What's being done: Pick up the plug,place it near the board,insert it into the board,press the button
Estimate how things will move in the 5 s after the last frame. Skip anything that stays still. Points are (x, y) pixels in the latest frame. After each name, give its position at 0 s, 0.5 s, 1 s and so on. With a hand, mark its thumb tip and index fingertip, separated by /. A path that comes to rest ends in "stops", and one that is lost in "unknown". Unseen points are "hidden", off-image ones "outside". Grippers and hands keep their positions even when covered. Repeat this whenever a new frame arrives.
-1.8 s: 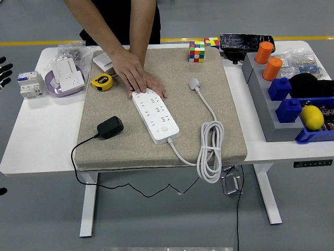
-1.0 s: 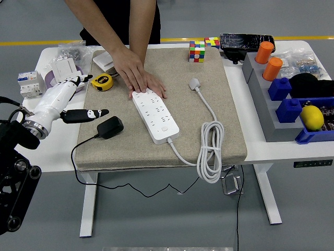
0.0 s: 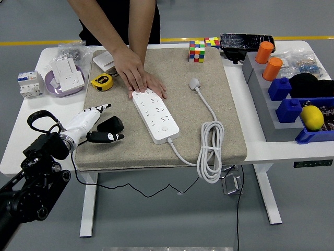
black power adapter plug: (110, 128) (110, 128) (110, 128) (110, 127) (110, 126) (110, 126) (116, 117) (133, 106) (142, 104) (141, 107) (138, 111)
white and black robot hand: (124, 136)/(111, 105) (122, 136)/(109, 116) (120, 134)/(108, 118) (119, 132)/(107, 117) (117, 133)/(106, 118) (116, 133)/(105, 120) (122, 126)/(111, 111) (139, 116)/(129, 98) (147, 113)/(139, 96) (145, 116)/(137, 99) (143, 119)/(134, 103)

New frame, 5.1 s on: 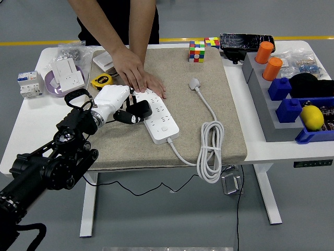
white and black robot hand: (144, 120)/(135, 103) (141, 120)/(134, 104) (142, 121)/(134, 104) (142, 122)/(134, 105) (141, 122)/(134, 106) (141, 122)/(138, 98) (143, 123)/(141, 94) (147, 115)/(140, 83) (152, 95)/(140, 81) (145, 100)/(141, 98) (145, 106)/(139, 99)

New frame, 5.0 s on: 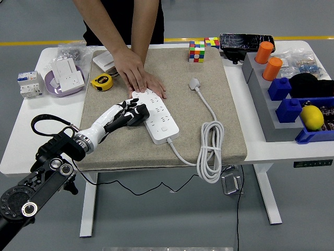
white and black robot hand: (145, 106)/(139, 99) (147, 113)/(139, 105) (152, 111)/(143, 102) (157, 111)/(147, 100) (161, 113)/(151, 101) (167, 119)/(157, 104) (171, 121)/(161, 105) (172, 120)/(161, 100) (162, 128)/(148, 102) (161, 131)/(150, 102) (161, 133)/(151, 103)

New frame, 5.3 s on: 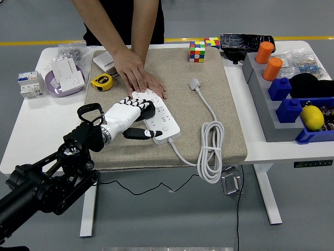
white and black robot hand: (162, 133)/(152, 103) (183, 114)/(171, 79) (176, 123)/(176, 94) (159, 139)/(169, 119) (156, 143)/(166, 125) (155, 144)/(166, 127) (154, 146)/(166, 128) (153, 148)/(166, 129) (157, 139)/(170, 120) (175, 126)/(180, 97) (185, 133)/(182, 85)

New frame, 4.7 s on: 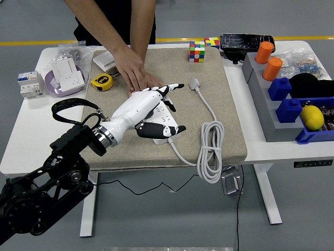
white and black robot hand: (186, 128)/(184, 85) (184, 137)/(180, 85) (171, 145)/(181, 96) (161, 146)/(173, 115) (155, 148)/(168, 126) (153, 149)/(166, 128) (153, 150)/(166, 129) (154, 147)/(167, 126) (165, 128)/(176, 104) (178, 108)/(175, 80) (171, 113)/(165, 85)

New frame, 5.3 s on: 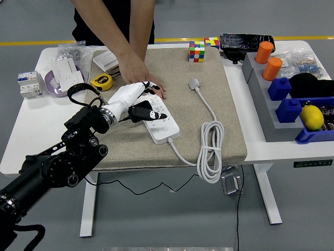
black power adapter plug: (140, 111) (140, 111) (140, 111) (141, 111) (141, 111) (140, 112) (140, 113) (138, 112) (132, 109) (120, 110) (108, 116)
white and black robot hand: (166, 116)/(160, 88) (160, 119)/(154, 92) (152, 121)/(147, 94) (148, 122)/(142, 98) (148, 122)/(140, 103) (148, 119)/(139, 104) (147, 120)/(139, 104) (145, 119)/(137, 103) (139, 116)/(131, 100) (127, 118)/(118, 101) (115, 123)/(106, 107)

